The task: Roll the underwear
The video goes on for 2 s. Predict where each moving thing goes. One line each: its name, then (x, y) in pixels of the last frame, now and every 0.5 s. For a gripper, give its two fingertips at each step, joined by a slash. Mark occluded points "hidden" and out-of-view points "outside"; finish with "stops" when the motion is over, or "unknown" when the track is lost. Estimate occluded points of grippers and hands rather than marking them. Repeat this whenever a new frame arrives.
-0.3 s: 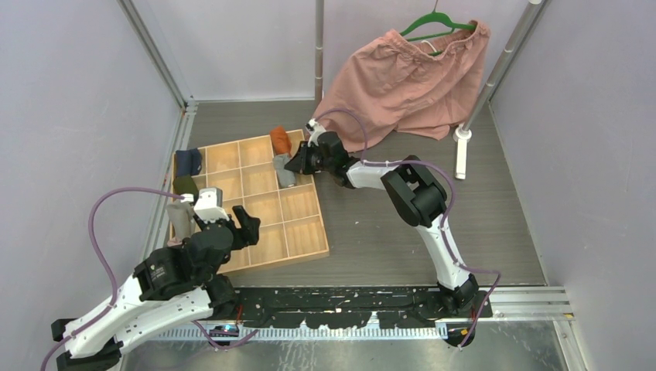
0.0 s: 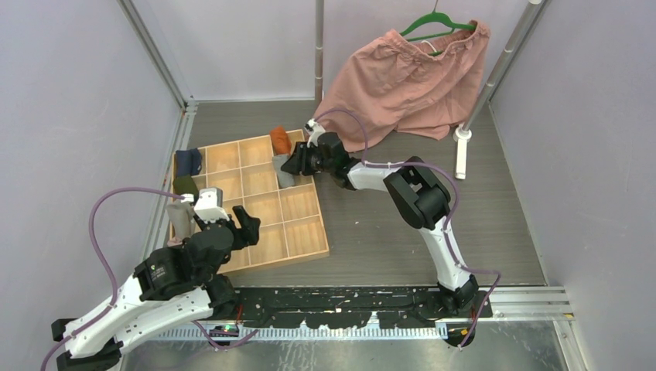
robot's left gripper: (236, 221)/(259, 219) (244, 224)/(267, 222) (252, 219)/(276, 220) (238, 216)/(268, 217) (236, 217)/(266, 217)
robot's right gripper: (282, 168)/(290, 167) (298, 161)/(309, 159) (347, 157)/(368, 156) (422, 189)/(453, 196) (438, 196)/(468, 208)

